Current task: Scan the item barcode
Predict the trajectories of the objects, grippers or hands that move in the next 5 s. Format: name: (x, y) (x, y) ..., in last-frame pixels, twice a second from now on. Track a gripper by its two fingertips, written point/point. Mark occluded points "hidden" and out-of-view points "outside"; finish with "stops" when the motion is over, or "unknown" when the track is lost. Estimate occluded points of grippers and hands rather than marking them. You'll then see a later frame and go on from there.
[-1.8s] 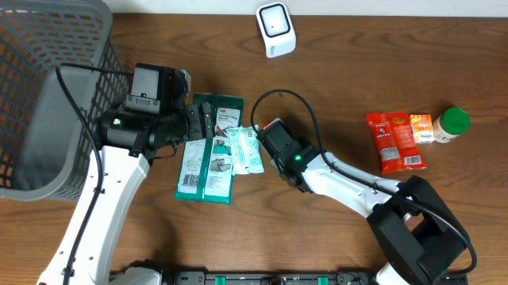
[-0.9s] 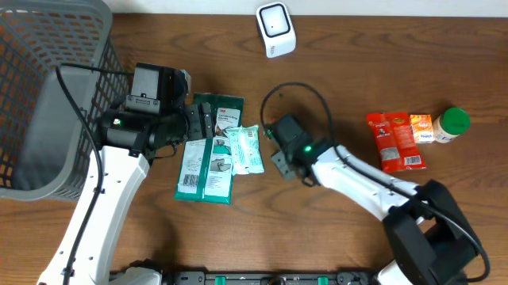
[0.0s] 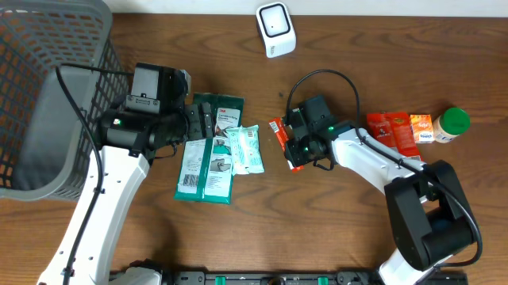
thin red stick sachet: (285, 145) (285, 145) hidden hidden hidden (291, 156) (302, 176) (302, 176) (303, 170) (306, 156) (307, 150)
robot's right gripper: (286, 155)/(295, 151) (286, 155)/(296, 152) (287, 153)/(292, 151) (280, 157)/(284, 155) (283, 157)/(283, 157) (297, 147)/(297, 147) (304, 127)/(312, 123) (307, 173)/(321, 174) (302, 187)/(309, 187) (312, 160)/(312, 160) (310, 145)/(327, 138)

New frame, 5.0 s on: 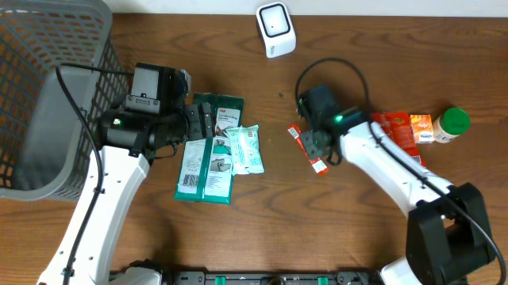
thin red stick sachet: (307, 150) (307, 150) (306, 149) (306, 146) (308, 146) (310, 146) (319, 131) (315, 82) hidden hidden hidden
robot's right gripper: (310, 145)/(327, 138) (313, 159)/(327, 155) (313, 163)/(325, 159) (312, 160)/(320, 157) (309, 162)/(312, 161) (311, 160)/(311, 160) (323, 144)/(323, 144) (324, 97)/(324, 97) (310, 57)/(310, 57) (302, 30)/(302, 30) (311, 33)/(311, 33)

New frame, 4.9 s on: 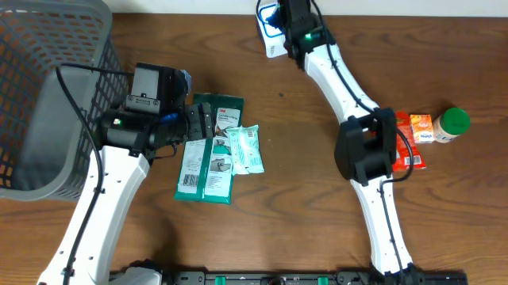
thin red stick sachet: hidden (292, 24) (290, 27) (286, 31) (286, 34) (296, 29) (312, 35) (342, 79) (348, 110) (367, 119) (386, 128)
robot's right gripper: (311, 31)/(311, 31) (313, 33)/(313, 33) (309, 27)/(309, 27) (302, 37)/(302, 37) (301, 37)/(301, 37) (303, 43)/(303, 43) (330, 64)/(330, 64) (346, 95)/(346, 95) (360, 123)/(360, 123) (399, 134)/(399, 134) (400, 143)/(400, 143)

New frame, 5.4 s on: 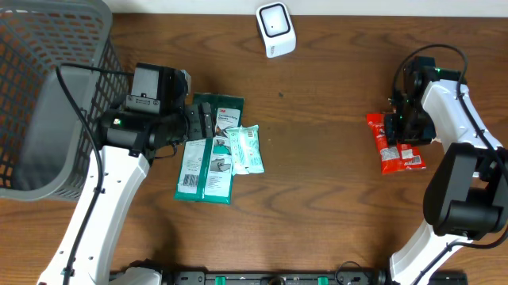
robot's left gripper: (183, 122)/(217, 119) (183, 122)/(217, 119) (183, 122)/(217, 119) (183, 122)/(217, 119) (183, 122)/(217, 119) (183, 122)/(217, 119) (183, 122)/(217, 119) (183, 123)/(217, 120) (191, 142)/(211, 140) (136, 142)/(171, 126) (134, 142)/(169, 126)
robot's right gripper: (390, 145)/(410, 145) (394, 136)/(405, 136) (413, 129)/(413, 129) (403, 142)/(403, 142) (403, 122)/(412, 124) (327, 121)/(349, 124) (247, 140)/(270, 135) (282, 132)/(306, 131) (291, 132)/(310, 131) (236, 148)/(256, 140) (226, 153)/(243, 147)

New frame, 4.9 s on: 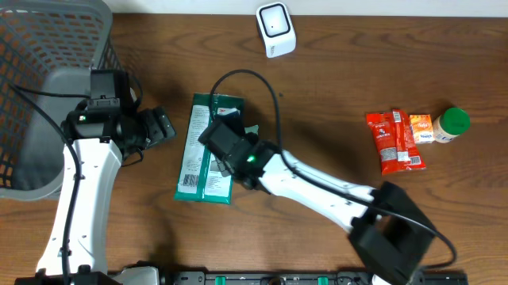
pale mint wipes packet: (245, 150) (247, 148) (255, 142) (256, 142) (258, 143) (262, 138) (271, 125) (278, 124) (285, 132) (290, 134) (293, 133)
robot's right gripper: (224, 151)/(242, 145) (236, 153)/(251, 148) (242, 143)/(256, 139) (238, 149)/(252, 142) (247, 155)/(259, 149) (253, 152)/(255, 151) (262, 133)/(262, 133) (281, 124)/(281, 124) (290, 141)/(290, 141) (294, 136)/(302, 139) (308, 129)/(319, 133)

